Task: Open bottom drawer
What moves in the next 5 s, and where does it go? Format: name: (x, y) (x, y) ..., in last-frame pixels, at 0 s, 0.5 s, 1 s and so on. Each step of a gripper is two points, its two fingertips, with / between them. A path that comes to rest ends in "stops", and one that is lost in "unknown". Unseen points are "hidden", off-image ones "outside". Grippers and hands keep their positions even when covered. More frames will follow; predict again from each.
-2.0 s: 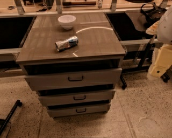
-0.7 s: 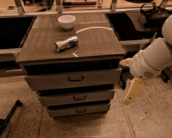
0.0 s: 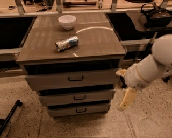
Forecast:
robot gripper with yellow fingers: (116, 73)/(120, 109) (112, 82)/(116, 115) (110, 86)/(114, 118) (108, 89)/(113, 121) (104, 95)/(110, 125) (101, 99)/(107, 128) (100, 101)/(106, 129) (101, 101)/(106, 128) (101, 102)/(107, 127) (101, 105)/(106, 128) (100, 105)/(106, 127)

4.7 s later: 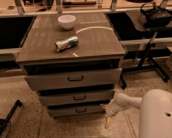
grey drawer with black handle: (79, 107) (79, 107) (79, 107) (79, 107) (79, 107) (79, 109) (79, 112) (79, 114) stops
robot gripper with yellow fingers: (101, 105)/(106, 127) (100, 105)/(106, 127) (99, 103)/(105, 125) (98, 102)/(104, 123) (98, 101)/(103, 120) (97, 106)/(101, 119) (97, 111)/(99, 118) (97, 115)/(99, 118) (99, 118)/(100, 120) (97, 119)/(99, 122) (96, 120)/(98, 124)

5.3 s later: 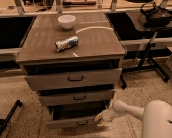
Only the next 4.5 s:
grey drawer with black handle: (80, 114) (80, 114) (80, 114) (80, 114) (80, 115) (80, 119) (80, 122) stops
robot gripper with yellow fingers: (95, 120)/(98, 125) (94, 112)/(102, 131) (95, 109)/(103, 131) (95, 111)/(102, 130) (96, 115)/(99, 127) (97, 121)/(99, 128) (98, 126)/(100, 133) (98, 126)/(100, 132) (98, 124)/(100, 132) (102, 117)/(109, 136)

